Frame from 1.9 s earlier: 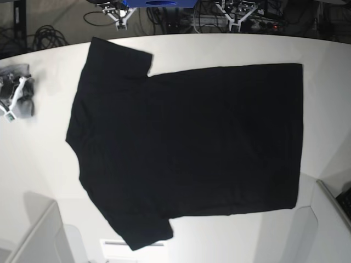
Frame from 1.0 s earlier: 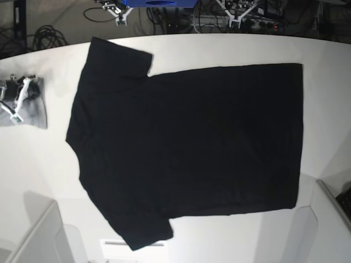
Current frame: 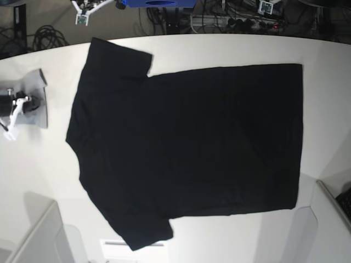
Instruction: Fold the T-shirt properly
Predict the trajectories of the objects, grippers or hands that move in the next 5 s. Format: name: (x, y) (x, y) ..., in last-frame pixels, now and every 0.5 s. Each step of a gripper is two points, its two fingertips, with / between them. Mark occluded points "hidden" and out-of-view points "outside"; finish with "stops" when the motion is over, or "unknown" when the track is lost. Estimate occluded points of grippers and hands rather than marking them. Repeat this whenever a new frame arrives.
black T-shirt: (182, 141) (182, 141) (182, 141) (182, 141) (182, 141) (182, 141) (182, 141) (182, 141) (182, 141) (184, 139) (195, 132)
robot's left gripper: (261, 10)/(261, 10) (273, 26)/(272, 26) (305, 40)/(305, 40) (314, 47)/(313, 47) (320, 45)/(311, 49) (320, 50)/(311, 56) (314, 61)/(307, 68) (308, 71)/(301, 78) (301, 74)/(294, 80) (300, 76)/(299, 76) (316, 69)/(315, 69)
robot's right gripper: (92, 12)/(92, 12) (79, 35)/(79, 35) (88, 56)/(88, 55) (95, 71)/(79, 63) (96, 69)/(81, 61) (98, 63)/(97, 63) (98, 63)/(98, 62) (98, 63)/(98, 62) (98, 63)/(98, 62) (99, 63)/(98, 63) (119, 56)/(118, 56)

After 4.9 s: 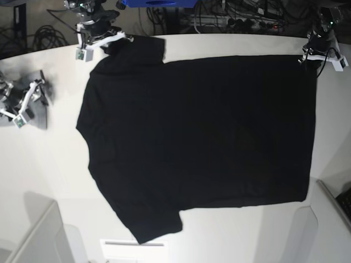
black T-shirt: (194, 133) (201, 129) (206, 126) (207, 127) (207, 128) (208, 130) (208, 133) (207, 137) (206, 145) (205, 148) (205, 150)
grey garment: (23, 101) (23, 101) (23, 101) (22, 103) (22, 104) (17, 107) (12, 109) (6, 109) (3, 112) (2, 114) (1, 115)
robot's left gripper: (313, 69)/(313, 70) (319, 62)/(319, 62) (328, 70)/(328, 70) (329, 76)/(329, 76) (331, 83)/(330, 83) (327, 91)/(326, 91) (328, 98)/(328, 98) (327, 101)/(327, 101) (329, 108)/(328, 108) (326, 115)/(326, 115) (326, 122)/(326, 122)
robot's right gripper: (111, 57)/(110, 57) (132, 54)/(131, 54) (134, 62)/(134, 62) (150, 68)/(149, 68) (149, 83)/(148, 83) (149, 99)/(148, 99) (135, 115)/(134, 115) (135, 124)/(134, 124) (126, 132)/(125, 131) (124, 138)/(123, 138) (123, 143)/(122, 143)

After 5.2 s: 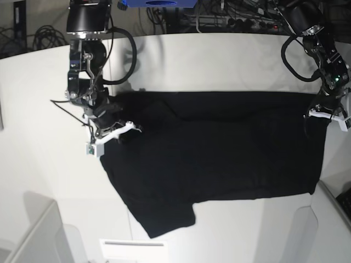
black T-shirt: (205, 151) (205, 151) (205, 151) (205, 151) (205, 151) (205, 151) (205, 151) (205, 151) (206, 150) (202, 143) (201, 138)
robot's left gripper: (324, 125)/(323, 125) (322, 126)/(321, 126) (329, 122)/(314, 133) (346, 91)/(332, 105) (334, 83)/(322, 97) (330, 97)/(318, 110) (329, 102)/(322, 110) (324, 106)/(322, 108) (326, 107)/(325, 107) (323, 97)/(322, 98) (319, 89)/(319, 90)
robot's right gripper: (124, 146)/(123, 145) (125, 148)/(124, 148) (115, 149)/(103, 143) (109, 113)/(97, 104) (112, 96)/(102, 85) (110, 100)/(101, 89) (100, 109)/(92, 97) (99, 108)/(95, 103) (92, 108)/(92, 107) (86, 99)/(85, 98) (84, 95)/(83, 94)

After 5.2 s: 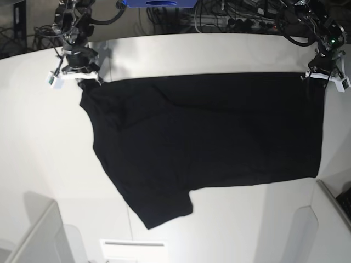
black T-shirt: (201, 136) (197, 120) (197, 117) (197, 114) stops
robot's left gripper: (320, 87)/(319, 88) (318, 75)/(317, 75) (318, 66)/(317, 66) (318, 65)/(317, 65) (338, 58)/(321, 68) (346, 94)/(326, 101) (332, 112)/(331, 112) (337, 111)/(337, 111) stops
robot's right gripper: (83, 92)/(82, 91) (75, 74)/(74, 73) (75, 64)/(74, 63) (75, 62)/(74, 61) (65, 70)/(58, 61) (66, 114)/(57, 107) (85, 147)/(76, 139) (97, 173)/(87, 164) (103, 189)/(90, 181) (116, 190)/(103, 184) (128, 187)/(114, 184)

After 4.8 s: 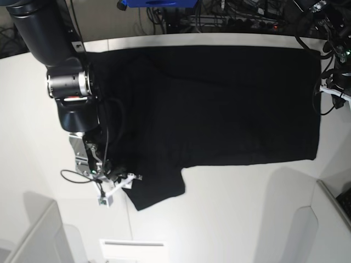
robot's left gripper: (337, 109)/(337, 109) (337, 109)/(336, 109) (338, 109)/(338, 110) (338, 109)/(338, 109) (338, 110)/(338, 111) (348, 128)/(331, 136) (335, 148)/(318, 153) (319, 160)/(303, 166) (316, 160)/(307, 163) (312, 159)/(311, 160) (308, 157)/(308, 157)
robot's right gripper: (130, 186)/(116, 183) (127, 189)/(112, 186) (121, 188)/(106, 184) (130, 187)/(115, 185) (121, 186)/(120, 186) (120, 185)/(120, 185) (121, 185)/(120, 185) (121, 185)/(120, 185) (121, 186)/(120, 186) (117, 189)/(116, 189) (108, 191)/(108, 191)

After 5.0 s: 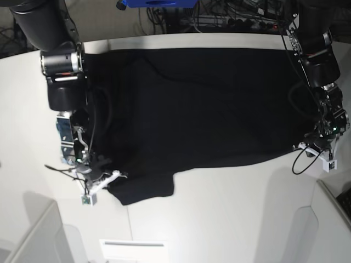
black T-shirt: (195, 112) (194, 107) (193, 101) (192, 93) (193, 89) (195, 85) (196, 85) (197, 83) (197, 82) stops
robot's left gripper: (308, 157)/(308, 157) (319, 147)/(318, 147) (320, 137)/(319, 137) (318, 130)/(317, 130) (320, 126)/(319, 126) (325, 115)/(324, 115) (323, 109)/(323, 109) (323, 104)/(322, 104) (321, 98)/(320, 98) (320, 90)/(320, 90) (328, 88)/(321, 89)
robot's right gripper: (108, 191)/(108, 191) (101, 178)/(100, 178) (93, 172)/(92, 172) (86, 154)/(85, 154) (89, 136)/(88, 136) (86, 116)/(85, 116) (92, 102)/(91, 102) (92, 95)/(92, 95) (85, 88)/(84, 88) (89, 81)/(89, 81) (95, 79)/(82, 75)

